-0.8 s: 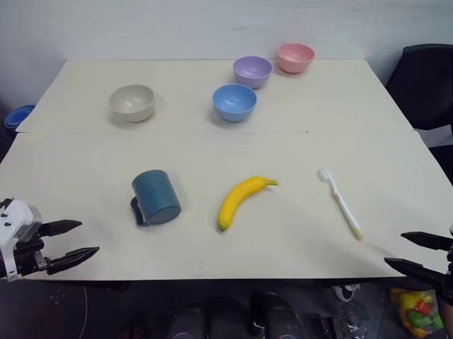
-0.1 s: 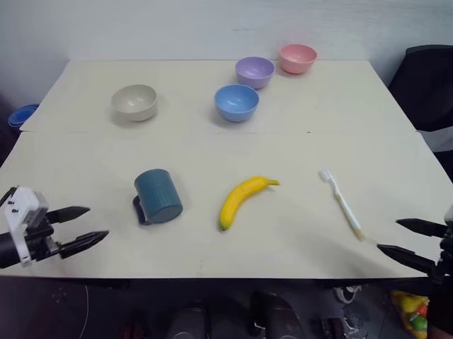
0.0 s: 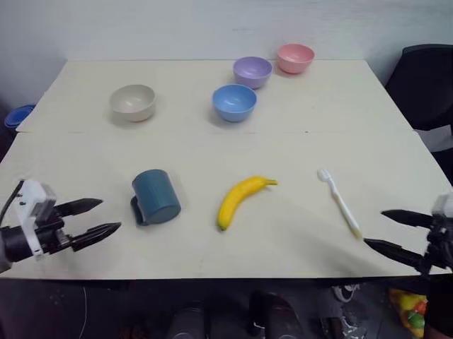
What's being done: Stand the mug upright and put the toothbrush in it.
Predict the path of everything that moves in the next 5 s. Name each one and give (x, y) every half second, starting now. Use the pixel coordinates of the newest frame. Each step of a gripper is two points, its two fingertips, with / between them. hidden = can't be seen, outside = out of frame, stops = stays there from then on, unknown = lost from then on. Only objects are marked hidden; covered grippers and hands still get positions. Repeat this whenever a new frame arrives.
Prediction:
teal mug: (156, 197) (152, 198) (148, 198) (147, 198) (150, 197) (148, 198) (145, 200) (149, 198) (156, 196) stops
yellow banana: (241, 198) (237, 199) (233, 199) (233, 196) (310, 187) (396, 201) (407, 213) (413, 220) (416, 223) (419, 225) (425, 227)
white toothbrush: (340, 203) (336, 201) (332, 198) (332, 198) (337, 199) (335, 198) (330, 197) (334, 199) (338, 201) (340, 202) (344, 204)
left gripper: (103, 201)/(122, 224) (114, 193)/(133, 221) (126, 184)/(144, 218) (143, 178)/(159, 216) (179, 177)/(189, 215) (207, 177)/(213, 215) (166, 179)/(182, 206) (126, 195)/(135, 205) (131, 202)/(131, 206) (143, 198)/(143, 202) (144, 196)/(144, 201)
right gripper: (380, 213)/(363, 239) (317, 204)/(311, 229) (255, 195)/(259, 218) (222, 185)/(228, 205) (309, 177)/(301, 190) (397, 190)/(378, 198) (339, 172)/(321, 194) (285, 164)/(276, 197) (281, 169)/(272, 204) (286, 168)/(272, 203) (290, 165)/(274, 200)

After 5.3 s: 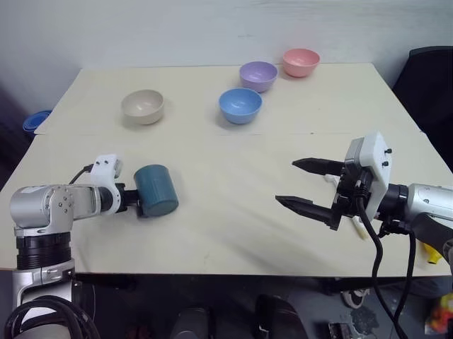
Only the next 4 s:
teal mug: (155, 191) (207, 155) (240, 156) (234, 163) (232, 163) (224, 163) (222, 163) (217, 163) (214, 164)
yellow banana: (427, 228) (424, 222) (419, 217) (417, 216) (412, 213) (406, 211) (402, 209) (400, 209) (398, 207)
white toothbrush: (345, 204) (345, 203) (342, 201) (341, 200) (338, 199) (332, 198) (321, 185) (235, 105) (195, 97)
left gripper: (142, 195)/(142, 200) (193, 141)/(193, 163) (222, 138)/(226, 170) (202, 149)/(208, 174) (181, 156)/(194, 191) (217, 175)/(214, 220) (207, 168)/(207, 209) (164, 147)/(176, 179) (148, 135)/(166, 164)
right gripper: (292, 163)/(275, 197) (309, 166)/(287, 191) (319, 175)/(290, 190) (320, 178)/(293, 194) (330, 179)/(304, 192) (337, 187)/(318, 195) (317, 176)/(312, 179) (234, 100)/(227, 102) (195, 90)/(186, 92)

